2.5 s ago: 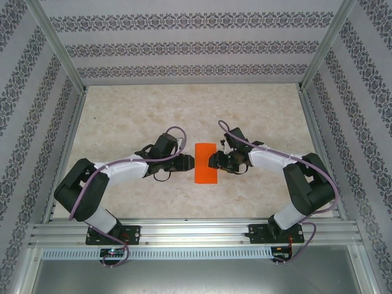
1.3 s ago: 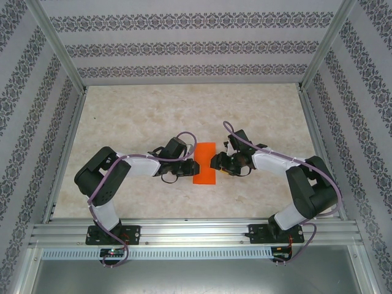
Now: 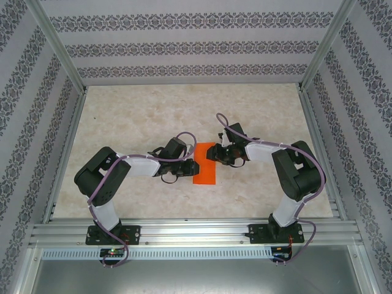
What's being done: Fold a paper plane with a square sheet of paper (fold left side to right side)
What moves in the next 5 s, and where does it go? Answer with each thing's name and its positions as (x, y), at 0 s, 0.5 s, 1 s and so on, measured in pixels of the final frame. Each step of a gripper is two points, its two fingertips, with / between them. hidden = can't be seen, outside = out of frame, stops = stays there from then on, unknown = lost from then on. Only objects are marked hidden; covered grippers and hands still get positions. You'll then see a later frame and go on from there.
robot's left gripper: (195, 172)/(199, 172) (195, 172)/(199, 172) (195, 172)/(198, 171) (192, 165)/(200, 166) (198, 178)/(208, 185) (203, 177)/(215, 187) (205, 177)/(214, 186) (208, 181)/(209, 182) (208, 179)/(208, 179) (203, 177)/(203, 177) (200, 173)/(200, 173)
robot's right gripper: (206, 158)/(213, 160) (207, 164)/(213, 167) (207, 168)/(212, 171) (209, 170)/(211, 172) (209, 168)/(211, 169) (209, 169)/(211, 170) (210, 169)/(211, 170) (210, 169)/(211, 170) (210, 163)/(216, 167) (222, 161)/(224, 163) (211, 175)/(212, 175)

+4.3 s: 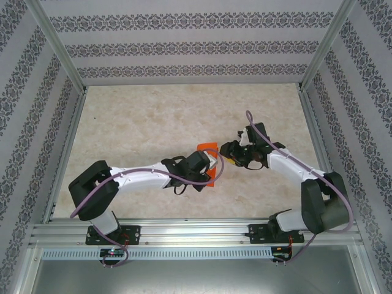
robot's left gripper: (205, 178)/(205, 179) (201, 173)/(201, 173) (198, 174)/(199, 174) (197, 172)/(197, 172) (195, 169)/(195, 169) stops
robot's right gripper: (218, 154)/(225, 159) (213, 170)/(214, 171) (211, 177)/(213, 178) stops

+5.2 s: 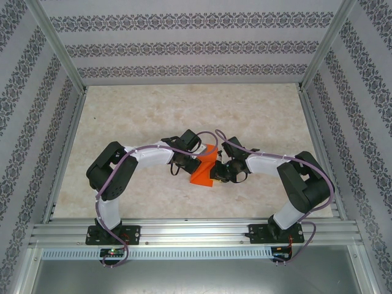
robot's left gripper: (194, 167)/(195, 168) (194, 167)/(195, 168) (194, 167)/(195, 168) (194, 167)/(195, 168) (194, 167)/(194, 168) (193, 167)/(194, 167) (193, 166)/(194, 167) (193, 159)/(197, 162) (194, 168)/(198, 170) (198, 177)/(202, 178) (195, 177)/(200, 178)
robot's right gripper: (210, 179)/(212, 179) (209, 167)/(212, 169) (204, 165)/(205, 166) (203, 165)/(205, 167) (205, 166)/(206, 168) stops

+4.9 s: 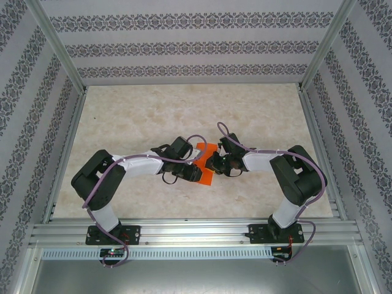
robot's left gripper: (196, 177)/(200, 178) (195, 179)/(199, 180) (194, 180)/(198, 181) (192, 180)/(197, 181) (186, 180)/(191, 181) (196, 174)/(200, 175) (193, 177)/(197, 178) (192, 179)/(196, 180) stops
robot's right gripper: (206, 168)/(207, 169) (206, 168)/(207, 169) (206, 168)/(208, 169) (206, 168)/(208, 169) (206, 168)/(208, 169) (206, 168)/(208, 169) (206, 168)/(208, 169) (209, 168)/(210, 169) (201, 172)/(202, 172) (198, 173)/(199, 174) (197, 174)/(198, 175)

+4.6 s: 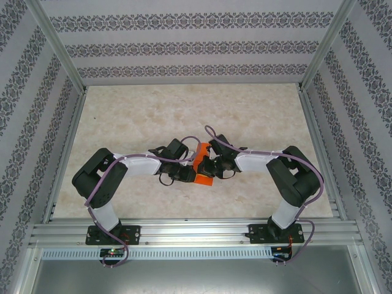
robot's left gripper: (191, 179)/(194, 179) (191, 179)/(193, 179) (191, 179)/(193, 179) (192, 178)/(194, 179) (192, 178)/(194, 178) (190, 172)/(194, 172) (196, 172)/(199, 172) (198, 172)/(201, 172) (200, 172)/(203, 173) (198, 175)/(202, 175) (193, 177)/(196, 178)
robot's right gripper: (197, 174)/(198, 174) (197, 174)/(198, 174) (202, 172)/(203, 172) (211, 166)/(213, 166) (216, 163)/(217, 163) (216, 157)/(218, 158) (207, 162)/(209, 163) (204, 167)/(206, 168) stops

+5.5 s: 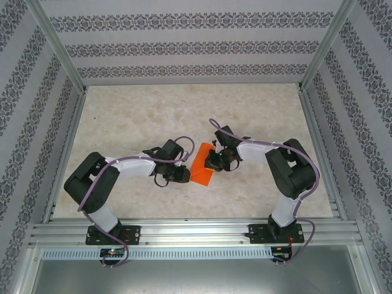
orange paper sheet: (203, 164) (204, 164) (204, 164) (204, 162) (204, 162) (206, 158) (208, 140) (207, 116) (206, 115) (206, 116) (202, 120)
robot's left gripper: (183, 179)/(187, 179) (182, 172)/(190, 172) (192, 165)/(199, 165) (194, 163)/(195, 163) (193, 162)/(194, 162) (187, 160)/(194, 160) (174, 143)/(187, 139) (190, 134)/(196, 129) (195, 132)/(196, 130) (195, 132)/(196, 131) (191, 135)/(191, 135)
robot's right gripper: (205, 168)/(207, 169) (207, 156)/(212, 158) (213, 158)/(225, 162) (207, 157)/(221, 163) (204, 158)/(212, 163) (203, 160)/(203, 160) (214, 132)/(214, 132) (206, 120)/(206, 120) (205, 118)/(205, 118) (207, 118)/(208, 118) (221, 122)/(227, 125)

